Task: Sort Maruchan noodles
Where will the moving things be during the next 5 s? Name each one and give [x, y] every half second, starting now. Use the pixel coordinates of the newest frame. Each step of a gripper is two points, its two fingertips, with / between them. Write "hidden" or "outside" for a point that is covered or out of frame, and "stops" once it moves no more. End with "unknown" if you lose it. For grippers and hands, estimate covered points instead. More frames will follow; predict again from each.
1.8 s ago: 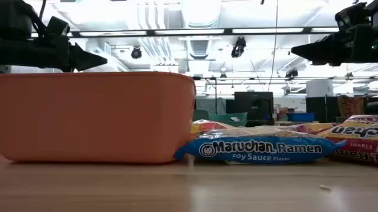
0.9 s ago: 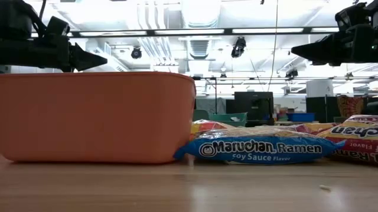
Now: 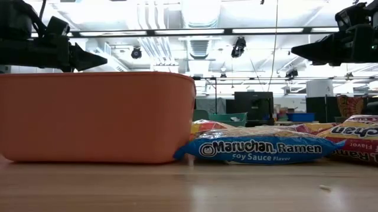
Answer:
robot's left gripper: [107, 60]/[107, 60] [107, 60]/[107, 60] [107, 60]/[107, 60] [105, 40]/[105, 36] [107, 27]/[106, 23] [120, 37]/[119, 34] [125, 49]/[124, 47] [137, 43]/[136, 41] [143, 39]/[143, 36] [168, 38]/[168, 36] [178, 54]/[178, 52]
robot's right gripper: [291, 62]/[291, 62] [291, 62]/[291, 62] [291, 62]/[291, 62] [284, 67]/[284, 67] [258, 66]/[258, 66] [243, 85]/[243, 85] [230, 99]/[230, 99] [227, 86]/[227, 86] [260, 99]/[260, 99] [264, 129]/[264, 129] [248, 97]/[248, 97]

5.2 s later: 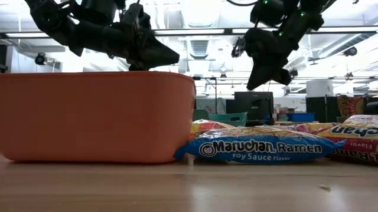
blue ramen packet: hidden hidden hidden hidden hidden hidden [260, 127] [247, 99] [237, 67] [228, 61] [231, 82]
robot's left gripper: [179, 56]/[179, 54] [179, 56]/[179, 53] [179, 56]/[179, 54] [179, 57]/[179, 55] [179, 57]/[179, 55] [178, 58]/[179, 55] [178, 56]/[178, 54] [176, 42]/[176, 40] [167, 26]/[166, 24] [160, 21]/[160, 18] [161, 27]/[161, 24]
robot's right gripper: [248, 88]/[248, 88] [247, 84]/[250, 88] [262, 90]/[272, 101] [262, 111]/[273, 121] [258, 126]/[268, 138] [256, 132]/[262, 140] [257, 128]/[257, 128] [251, 88]/[251, 88] [242, 58]/[242, 58] [229, 54]/[229, 54] [227, 77]/[227, 77]

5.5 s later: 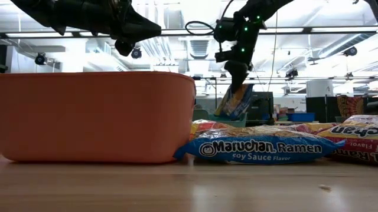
blue ramen packet: [234, 103] [236, 113] [237, 117] stops
robot's left gripper: [160, 29]/[160, 27] [162, 34]/[162, 32] [164, 46]/[164, 44] [163, 59]/[163, 57] [164, 70]/[164, 67] [168, 61]/[168, 59] [169, 59]/[169, 56] [169, 58]/[169, 56] [174, 51]/[174, 49] [160, 68]/[160, 66] [117, 92]/[111, 86]
robot's right gripper: [233, 92]/[233, 92] [233, 100]/[233, 99] [234, 93]/[236, 92] [215, 72]/[216, 74] [209, 57]/[210, 59] [207, 44]/[207, 46] [212, 28]/[211, 30] [222, 46]/[222, 48] [234, 74]/[233, 75] [231, 44]/[230, 46] [233, 49]/[232, 50]

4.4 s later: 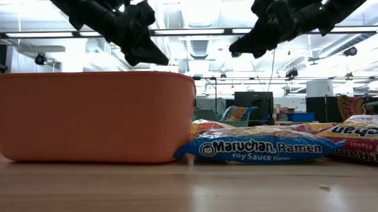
robot's left gripper: [167, 61]/[167, 59] [130, 85]/[127, 79] [95, 109]/[87, 110] [103, 121]/[96, 125] [98, 130]/[95, 134] [102, 119]/[102, 119] [125, 43]/[125, 43] [123, 72]/[123, 72] [127, 94]/[127, 94] [135, 91]/[136, 88] [134, 98]/[136, 97]

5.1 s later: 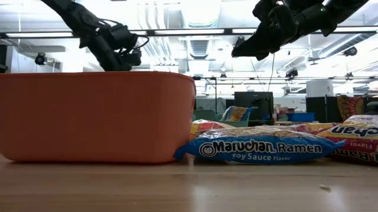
robot's left gripper: [136, 98]/[137, 97] [135, 111]/[136, 111] [133, 120]/[134, 120] [136, 108]/[136, 108] [135, 101]/[135, 101] [134, 103]/[134, 103] [136, 105]/[136, 105] [140, 103]/[141, 101] [144, 89]/[147, 84] [153, 62]/[153, 55] [155, 56]/[153, 49]
robot's right gripper: [233, 52]/[232, 53] [233, 52]/[232, 53] [233, 52]/[232, 53] [233, 52]/[232, 53] [233, 52]/[232, 53] [233, 52]/[232, 53] [233, 51]/[232, 52] [233, 51]/[232, 53] [233, 51]/[232, 53] [231, 60]/[231, 62] [232, 61]/[232, 65]

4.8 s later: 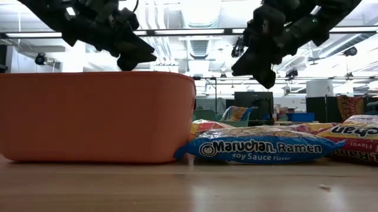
red and yellow ramen packet: [286, 133] [286, 133] [286, 133] [286, 133] [286, 133] [284, 132] [281, 128] [275, 109] [245, 75] [213, 50] [186, 35]
robot's left gripper: [155, 55]/[153, 48] [158, 55]/[156, 49] [165, 35]/[163, 30] [165, 34]/[163, 30] [165, 35]/[163, 30] [165, 35]/[163, 30] [165, 35]/[163, 30] [165, 34]/[164, 28] [163, 37]/[160, 29] [133, 36]/[127, 26] [108, 15]/[102, 7]
robot's right gripper: [232, 68]/[232, 72] [248, 59]/[249, 64] [295, 71]/[301, 79] [311, 79]/[329, 90] [308, 124]/[326, 132] [282, 132]/[294, 140] [281, 126]/[281, 126] [270, 94]/[270, 94] [242, 56]/[242, 56] [215, 24]/[215, 24] [184, 7]/[184, 7]

